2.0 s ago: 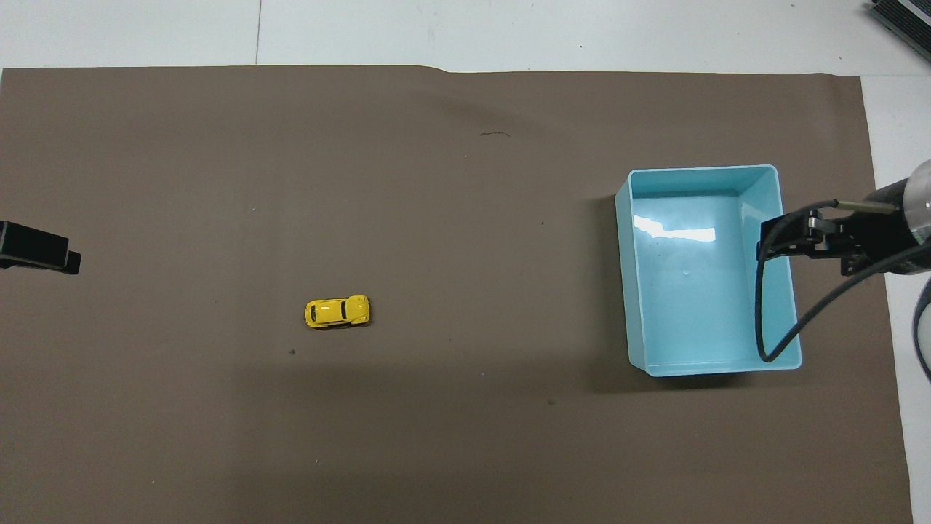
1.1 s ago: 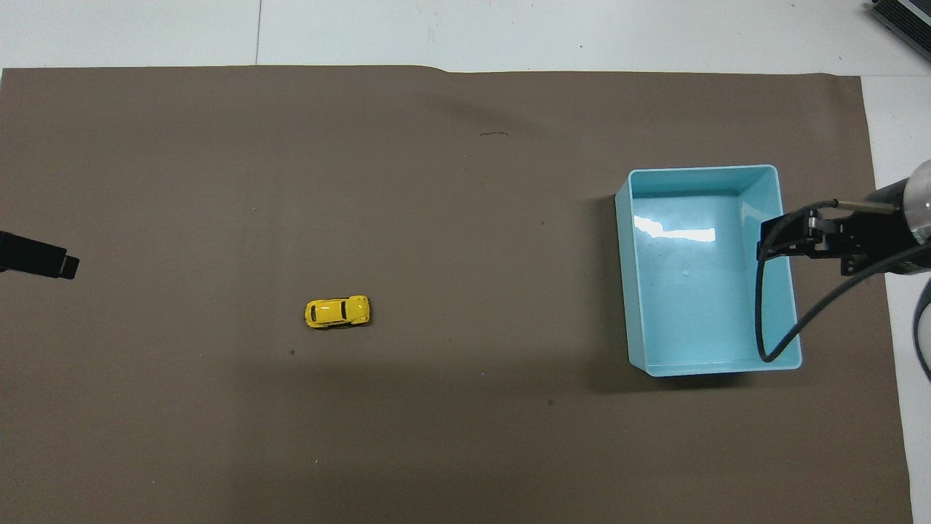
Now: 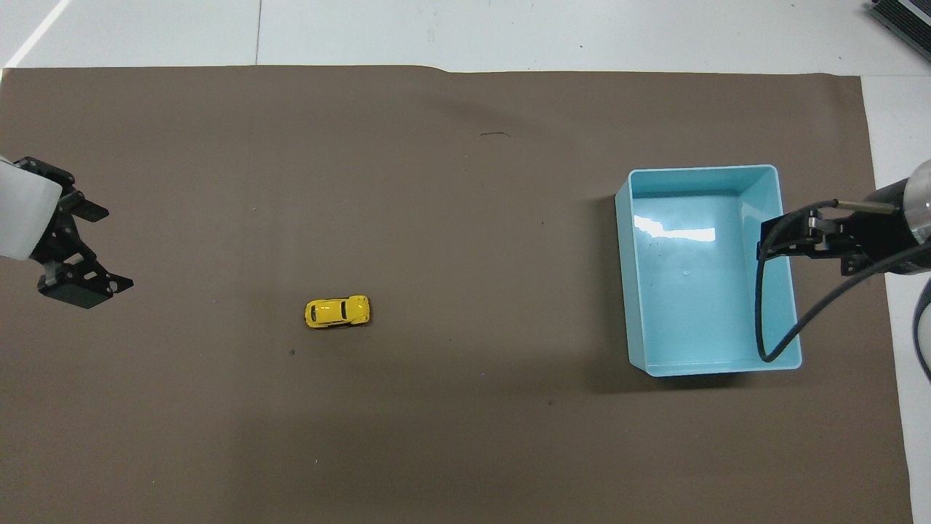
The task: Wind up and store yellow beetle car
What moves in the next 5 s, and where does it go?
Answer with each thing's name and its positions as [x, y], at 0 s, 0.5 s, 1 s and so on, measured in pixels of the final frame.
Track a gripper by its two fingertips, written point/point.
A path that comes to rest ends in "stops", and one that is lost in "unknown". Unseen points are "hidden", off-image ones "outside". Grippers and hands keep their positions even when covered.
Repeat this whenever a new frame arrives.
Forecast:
yellow beetle toy car: [337, 311] [337, 311] [337, 311] [337, 311] [337, 312] [337, 315] [329, 315] [307, 312] [292, 310] [285, 309] [311, 312]
robot's left gripper: [120, 282]/[97, 217] [205, 281]/[195, 219] [286, 301]/[281, 244] [324, 322]/[320, 269] [347, 342]/[339, 292] [345, 328]/[341, 305] [338, 327]/[337, 303] [309, 323]/[310, 299] [295, 321]/[296, 297] [287, 320]/[287, 296] [281, 336]/[284, 291]

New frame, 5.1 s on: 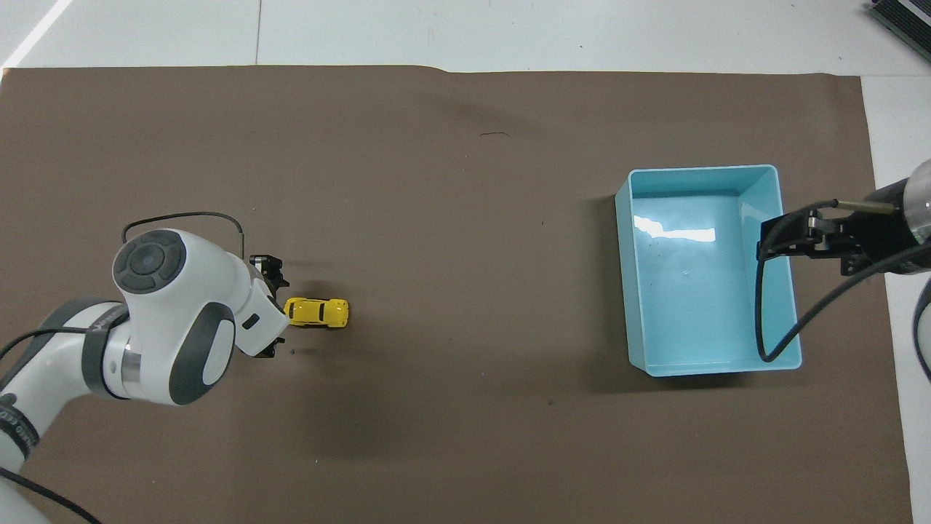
yellow beetle toy car: [316, 313] [449, 319] [581, 325] [591, 326] stops
robot's left gripper: [277, 336]/[280, 286] [219, 295]/[209, 236] [214, 265]/[167, 223] [151, 242]/[80, 218] [87, 244]/[5, 235] stops
robot's right gripper: [843, 266]/[764, 252] [844, 266]/[764, 252] [849, 264]/[769, 251] [840, 247]/[768, 272] [805, 242]/[761, 303] [712, 243]/[694, 314] [648, 261]/[640, 326] [618, 276]/[614, 337] [604, 296]/[602, 352] [598, 299]/[597, 352] [590, 305]/[590, 343]

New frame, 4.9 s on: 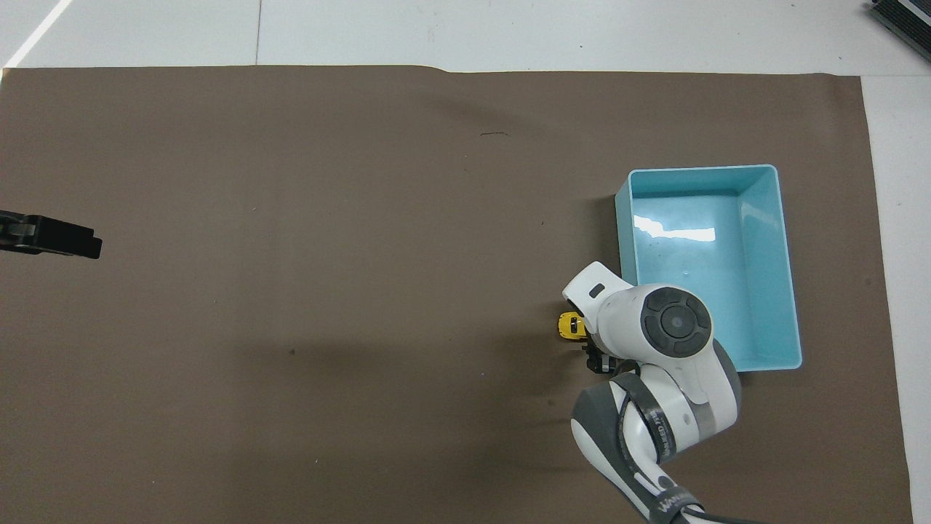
yellow beetle toy car: [591, 326] [586, 317] [567, 288] [584, 268] [644, 262] [703, 267] [718, 286] [717, 294] [699, 293] [693, 292] [689, 291]
robot's right gripper: [592, 304]/[591, 343] [585, 302]/[585, 327] [554, 269]/[552, 295] [580, 252]/[577, 280] [640, 246]/[639, 274] [709, 249]/[711, 277] [715, 271]/[717, 298] [715, 279]/[717, 305] [697, 278]/[699, 302] [693, 276]/[695, 303] [695, 252]/[699, 304]

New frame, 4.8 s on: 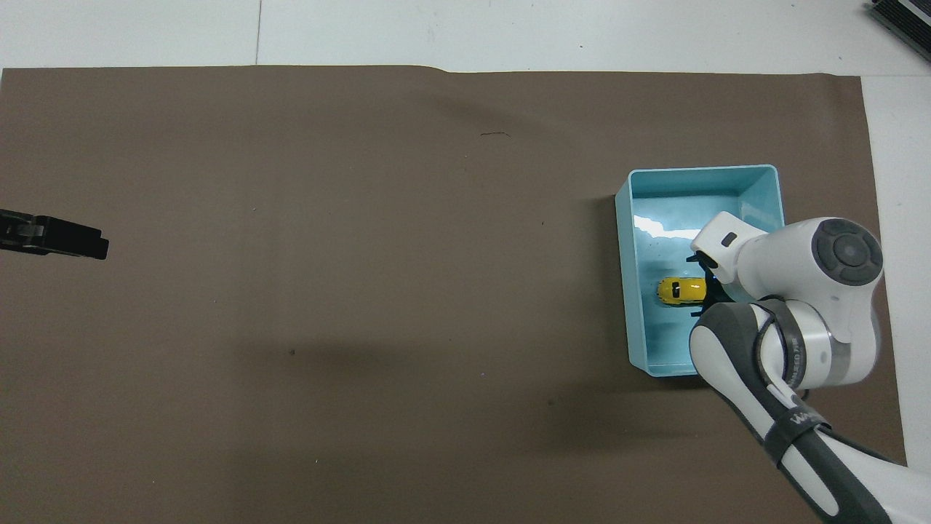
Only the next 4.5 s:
robot's left gripper: [97, 247]/[15, 240] [98, 247]/[16, 240] [95, 247]/[13, 240] [91, 247]/[7, 240] [84, 244]/outside [71, 245]/outside [74, 250]/outside [62, 259]/outside stops
robot's right gripper: [695, 261]/[699, 310] [699, 237]/[703, 291] [701, 215]/[693, 272] [743, 210]/[712, 268] [764, 236]/[704, 277] [779, 269]/[703, 273] [811, 268]/[736, 257] [795, 247]/[722, 237] [799, 234]/[722, 229] [810, 223]/[733, 213]

